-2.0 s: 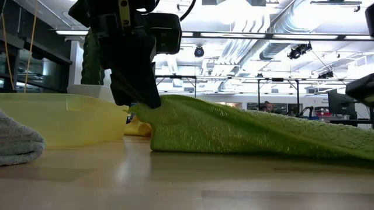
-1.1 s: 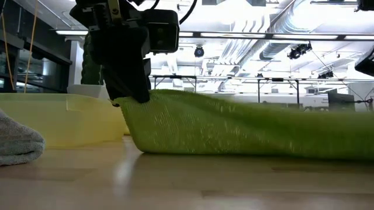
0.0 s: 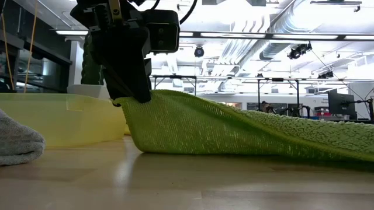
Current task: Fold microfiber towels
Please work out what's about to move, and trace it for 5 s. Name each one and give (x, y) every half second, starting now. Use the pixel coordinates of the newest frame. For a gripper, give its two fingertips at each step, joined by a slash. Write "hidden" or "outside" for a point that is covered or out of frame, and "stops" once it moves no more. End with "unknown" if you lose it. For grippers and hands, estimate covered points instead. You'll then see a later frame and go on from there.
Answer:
green microfiber towel: (248, 130) (248, 131) (248, 131) (248, 131) (248, 131) (250, 123) (254, 110) (259, 125) (265, 133) (269, 132) (270, 136)
robot's left gripper: (145, 101)/(145, 101) (144, 101)/(144, 101) (145, 101)/(145, 101) (145, 101)/(145, 101) (145, 100)/(145, 100) (142, 97)/(142, 97) (152, 36)/(152, 36) (193, 78)/(193, 78) (190, 98)/(190, 98) (186, 104)/(186, 104) (186, 106)/(188, 104)
robot's right gripper: outside outside outside outside outside outside outside outside (353, 115)/(353, 115) (354, 117)/(354, 117) (355, 118)/(355, 118)

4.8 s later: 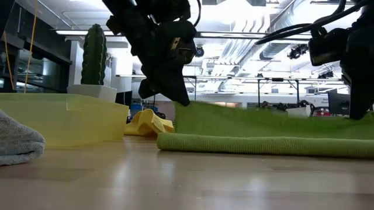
green microfiber towel: (270, 133) (271, 141) (272, 144) (272, 144) (272, 144) (272, 144) (272, 144) (271, 144) (265, 139) (260, 131) (256, 124)
robot's left gripper: (187, 105)/(187, 104) (186, 107)/(189, 104) (187, 105)/(187, 100) (194, 112)/(193, 108) (186, 127)/(180, 124) (175, 143)/(168, 145) (172, 153)/(166, 155) (168, 156)/(163, 157) (154, 154)/(153, 154) (150, 120)/(150, 120) (159, 106)/(159, 106)
robot's right gripper: (355, 117)/(355, 117) (350, 117)/(351, 118) (352, 100)/(349, 103) (365, 72)/(359, 92) outside/(359, 101) outside/(360, 103) outside outside outside outside outside

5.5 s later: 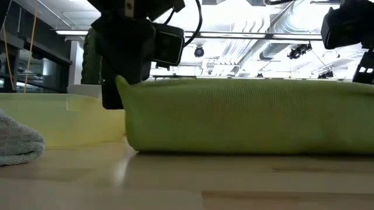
green microfiber towel: (251, 116) (259, 125) (263, 131) (263, 132) (266, 138) (266, 139) (266, 139) (272, 141) (283, 137) (291, 132) (290, 127)
robot's left gripper: (137, 86)/(137, 86) (163, 103)/(163, 103) (165, 110)/(165, 110) (166, 113)/(167, 110) (170, 103)/(174, 93) (185, 56)/(186, 43) (179, 65)/(180, 52) (179, 70)/(181, 59) (187, 102)/(186, 98) (184, 149)/(184, 149) (189, 147)/(189, 147)
robot's right gripper: outside outside outside (372, 124)/(371, 125) (367, 102)/(366, 109) outside outside (368, 147)/outside (360, 120)/(360, 121) (358, 112)/(358, 112) (342, 84)/(342, 84)

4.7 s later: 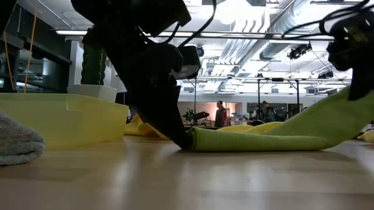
green microfiber towel: (293, 130) (285, 125) (266, 124) (253, 125) (248, 127) (246, 128) (242, 130) (239, 132) (242, 133) (251, 135) (252, 135)
robot's left gripper: (188, 148)/(188, 147) (189, 148)/(189, 148) (188, 148)/(188, 148) (189, 148)/(189, 148) (190, 147)/(190, 147) (191, 147)/(191, 147) (185, 134)/(185, 134) (213, 77)/(213, 77) (208, 121)/(208, 121) (189, 136)/(189, 136) (203, 75)/(203, 74)
robot's right gripper: (354, 100)/(354, 100) (321, 84)/(321, 84) (269, 94)/(269, 94) (225, 87)/(225, 87) (219, 103)/(219, 103) (209, 88)/(221, 108) (251, 74)/(256, 93) (261, 90)/(258, 101) (275, 128)/(271, 131) (293, 129)/(290, 130) (332, 87)/(328, 90)

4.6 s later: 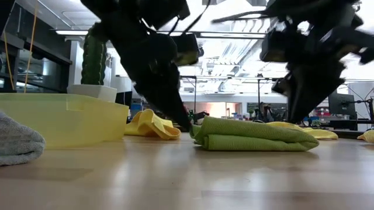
green microfiber towel: (252, 135) (252, 135) (252, 135) (242, 135) (215, 131) (167, 118) (118, 104) (86, 106) (82, 122) (80, 126) (78, 126)
robot's left gripper: (188, 126)/(188, 126) (214, 69)/(214, 66) (243, 109)/(250, 105) (234, 146)/(241, 152) (202, 143)/(202, 143) (153, 38)/(153, 38) (83, 64)/(83, 64) (83, 100)/(83, 100) (77, 120)/(76, 120) (64, 125)/(55, 126) (60, 93)/(42, 89)
robot's right gripper: (298, 118)/(294, 119) (345, 89)/(339, 92) (355, 100)/(345, 108) (350, 100)/(341, 107) (341, 100)/(335, 106) (332, 99)/(329, 105) (323, 96)/(324, 103) (318, 95)/(322, 102) stops

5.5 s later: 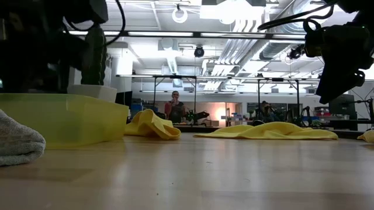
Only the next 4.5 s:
yellow microfiber towel: (369, 136) (369, 136) (369, 136) (369, 136) (369, 136) (369, 136) (369, 136) (370, 137) (370, 139) (346, 140)
robot's left gripper: (11, 100)/(11, 100) (11, 124)/(11, 124) (38, 130)/(38, 130) (91, 53)/(91, 53) outside (195, 5)/(195, 5) (196, 3)/(196, 3) (195, 7)/(195, 7) stops
robot's right gripper: (318, 95)/(322, 102) (319, 95)/(321, 102) (319, 95)/(321, 102) (313, 83)/(314, 91) (297, 62)/(299, 74) (343, 107)/(353, 109) (358, 131)/(365, 128) (359, 134)/(366, 131) (367, 143)/outside (292, 128)/(292, 129)

